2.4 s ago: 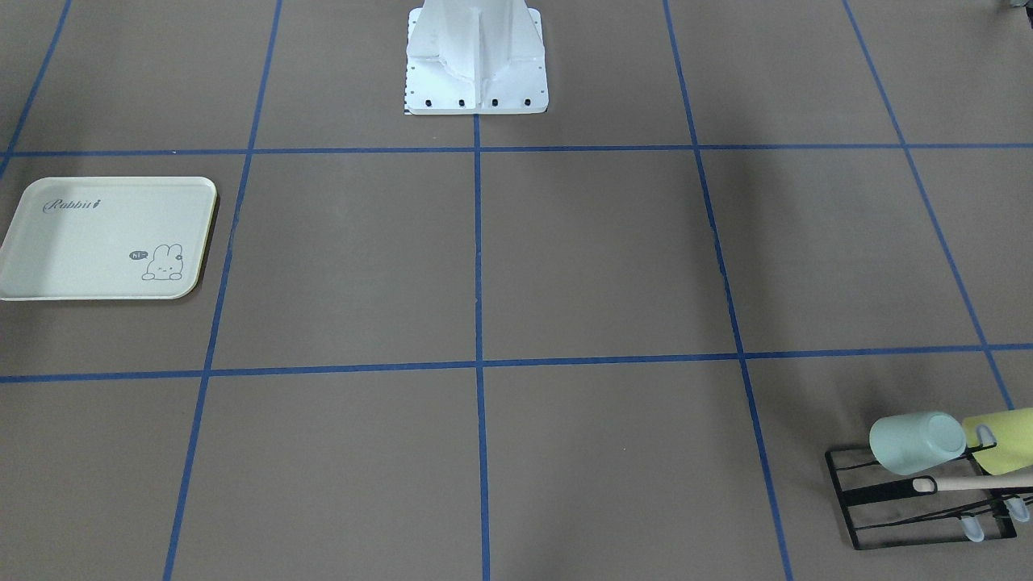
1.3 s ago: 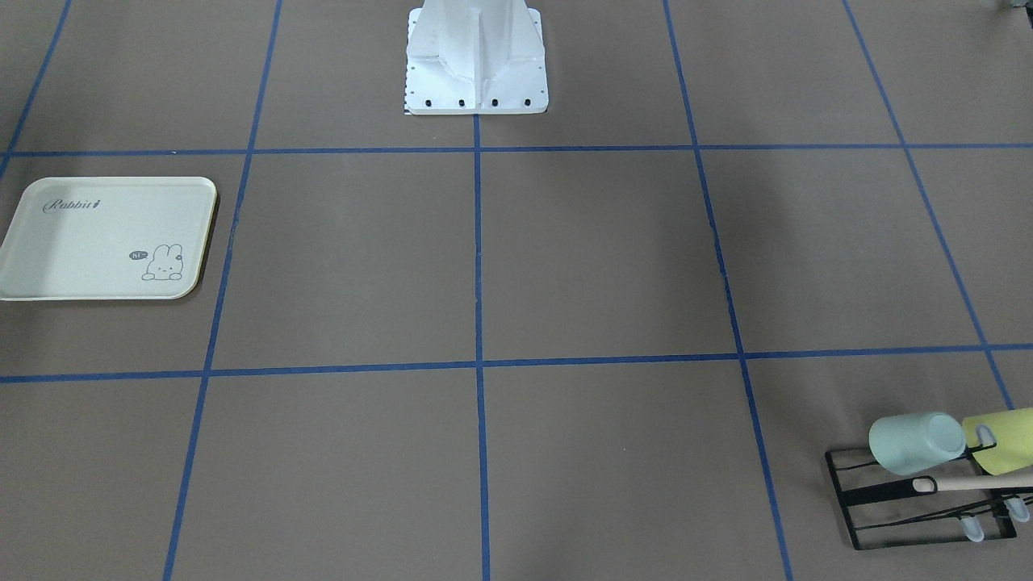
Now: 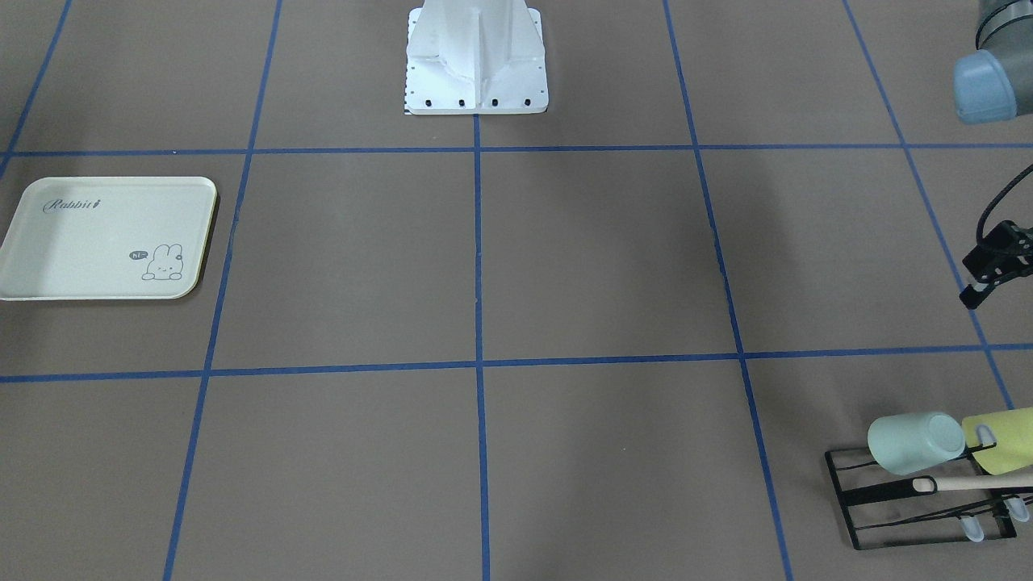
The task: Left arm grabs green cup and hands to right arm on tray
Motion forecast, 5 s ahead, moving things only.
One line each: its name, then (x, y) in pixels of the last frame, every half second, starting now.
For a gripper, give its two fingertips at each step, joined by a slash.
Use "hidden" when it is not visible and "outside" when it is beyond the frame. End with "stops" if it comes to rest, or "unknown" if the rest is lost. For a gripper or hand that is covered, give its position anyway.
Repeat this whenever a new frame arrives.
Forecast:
robot's left gripper: outside/(968, 302) (1010, 343)/(944, 344) (993, 364)/(926, 370) (965, 379)/(900, 387) (959, 397)/(894, 405) (953, 411)/(889, 420) (949, 424)/(885, 432) (946, 433)/(882, 441) (949, 435)/(885, 443) (960, 437)/(897, 447) (959, 441)/(901, 450)

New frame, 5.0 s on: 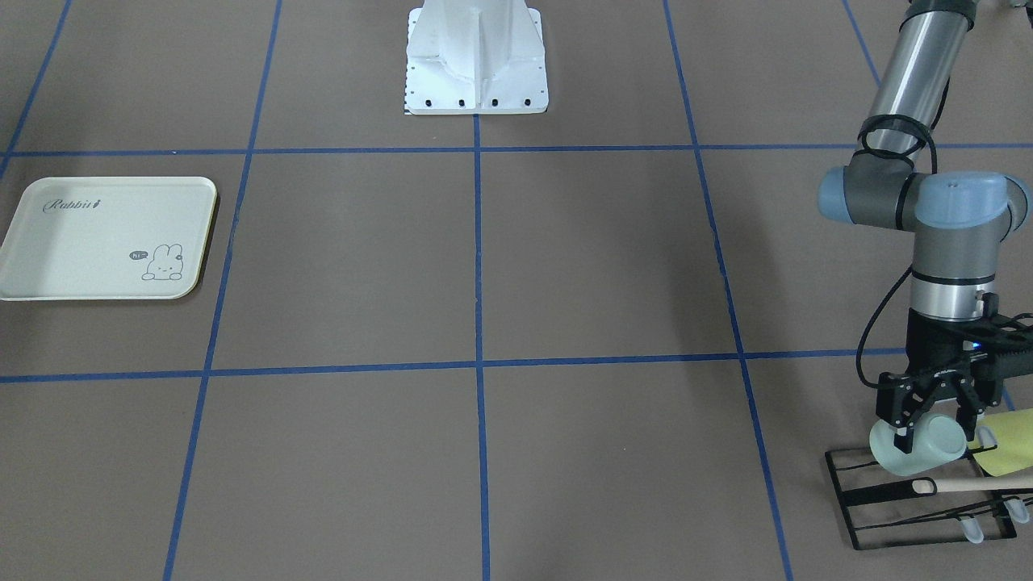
pale green cup: (917, 442) (923, 444) (930, 445) (958, 433) (994, 416) (984, 410) (956, 396) (884, 364) (811, 332) (738, 290) (668, 243)
robot's left gripper: (959, 441)/(901, 450) (955, 444)/(902, 452) (956, 447)/(909, 454) (1005, 447)/(955, 453) outside/(1000, 420) outside/(1001, 403) (1014, 398)/(984, 404) (938, 384)/(916, 388) (840, 340)/(830, 339) (754, 287)/(754, 286) (663, 230)/(663, 228)
robot's right gripper: outside outside outside outside outside outside outside outside (56, 295)/(10, 312) (209, 245)/(177, 273) (336, 181)/(306, 229)

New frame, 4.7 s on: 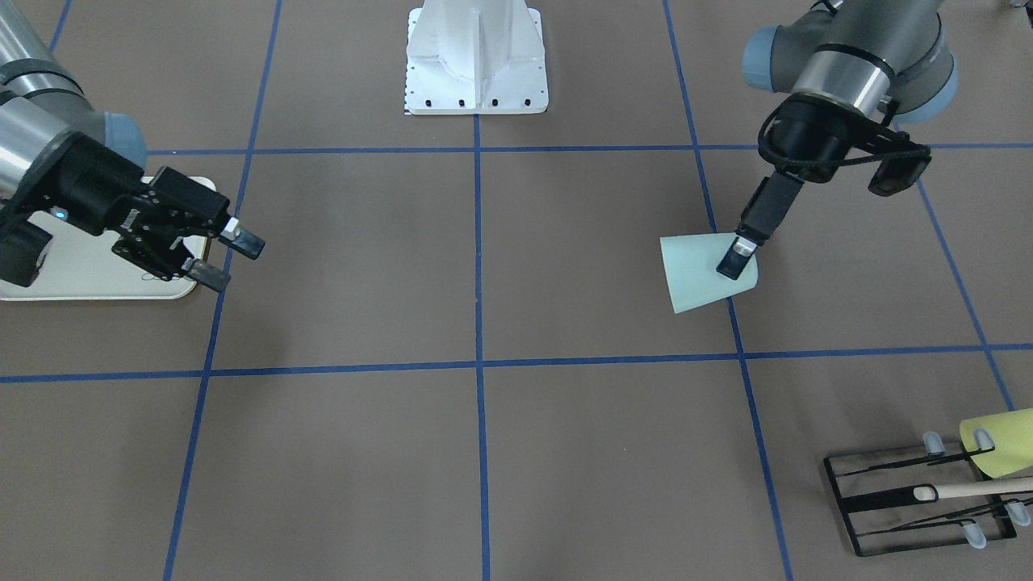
pale green cup: (707, 271) (638, 222) (576, 180) (531, 153) (486, 126) (484, 128) (482, 129) (480, 131) (472, 132) (464, 132) (461, 131)
robot's left gripper: (712, 265)/(713, 264) (628, 206)/(625, 206) (553, 155)/(546, 161) (505, 122)/(497, 131) (505, 127)/(500, 139) (507, 133)/(504, 148) (506, 132)/(503, 148) (495, 130)/(493, 147) (486, 127)/(484, 146) stops
robot's right gripper: (269, 216)/(237, 253) (373, 157)/(346, 211) (418, 116)/(396, 180) (429, 100)/(410, 167) (425, 95)/(408, 163) (431, 94)/(415, 160) (435, 96)/(418, 161) (440, 95)/(423, 159) (442, 97)/(426, 159) (445, 104)/(431, 157) (446, 112)/(434, 154)

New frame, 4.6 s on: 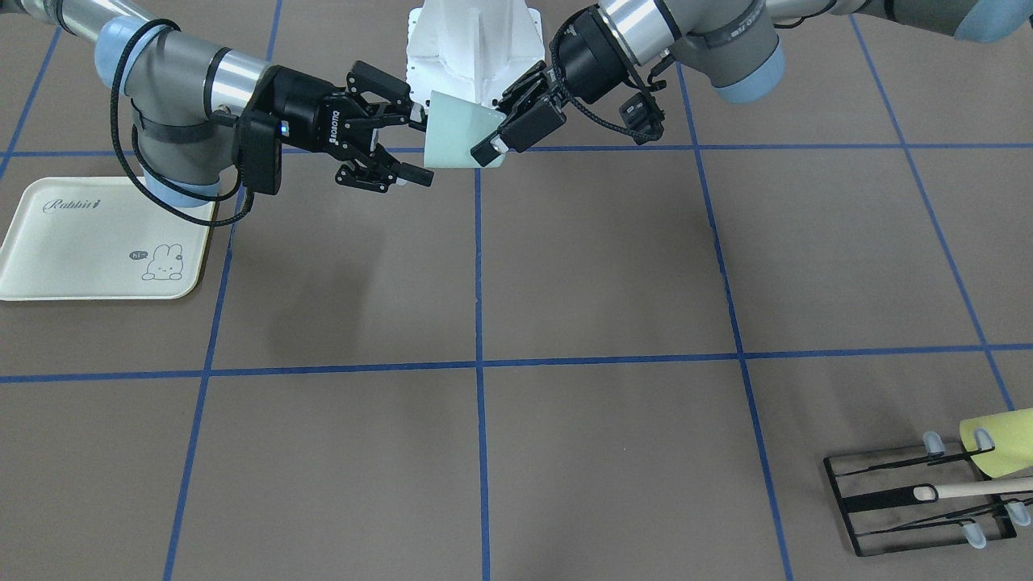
pale green cup: (463, 132) (460, 131) (459, 130) (458, 130) (458, 130) (458, 131) (458, 133) (462, 139) (467, 147) (449, 168) (407, 216)
robot's right gripper: (445, 105)/(431, 156) (446, 113)/(435, 154) (445, 123)/(437, 153) (445, 127)/(438, 152) (445, 130)/(438, 151) (443, 136)/(437, 157) (444, 138)/(439, 154) (443, 142)/(440, 150) (441, 145)/(441, 148) (438, 148)/(438, 151) (399, 187)/(399, 189)

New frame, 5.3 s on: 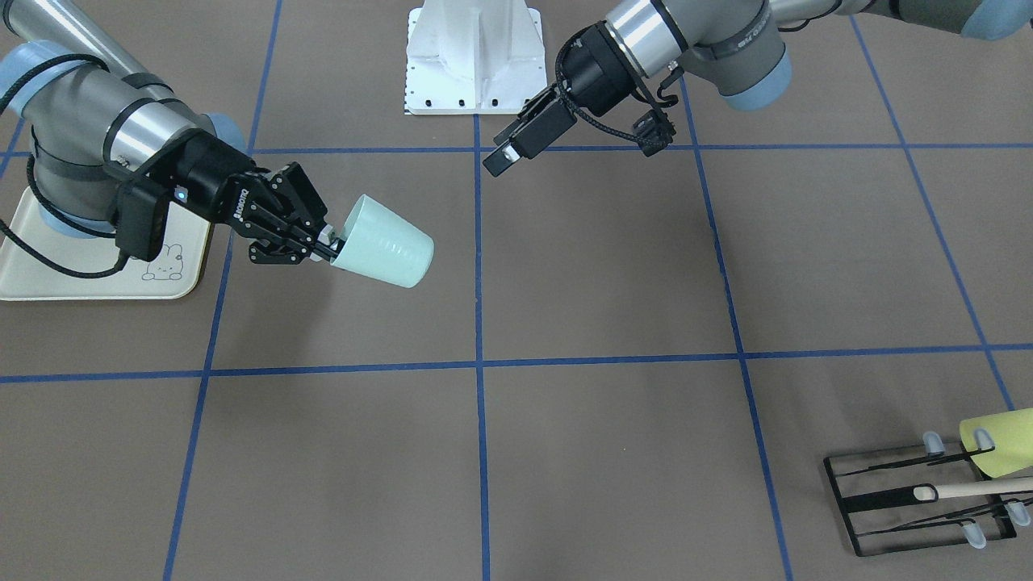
pale green cup: (383, 244) (329, 283) (247, 289) (161, 290) (99, 283) (94, 258) (90, 232) (87, 218) stops
robot's left gripper: (500, 139)/(490, 158) (514, 150)/(489, 146) (570, 193)/(533, 171) (646, 231)/(596, 214) (722, 238)/(660, 228) (784, 256)/(718, 248) (819, 265)/(752, 259) (834, 267)/(766, 262) (847, 270)/(778, 266) (887, 274)/(815, 270) (952, 272)/(874, 269)
robot's right gripper: (353, 230)/(352, 232) (250, 284)/(248, 286) (150, 294)/(147, 295) (77, 282)/(74, 284) (41, 250)/(38, 251) (53, 220)/(51, 221) (58, 205)/(56, 206) (66, 206)/(64, 207) (78, 202)/(42, 216) (63, 192)/outside outside

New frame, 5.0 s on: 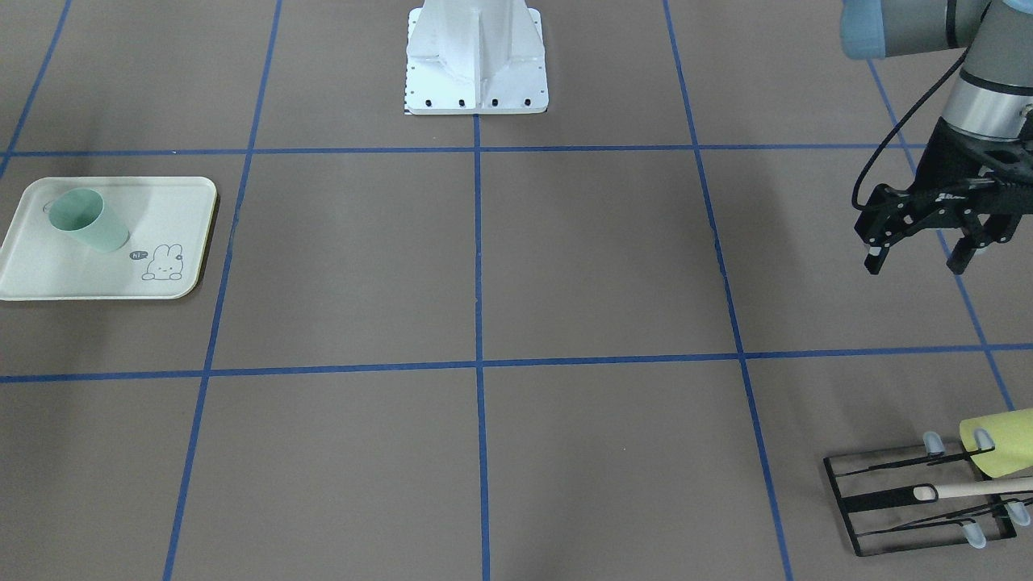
robot's left gripper: (952, 272)/(874, 269) outside/(959, 264) outside outside outside outside outside outside stops

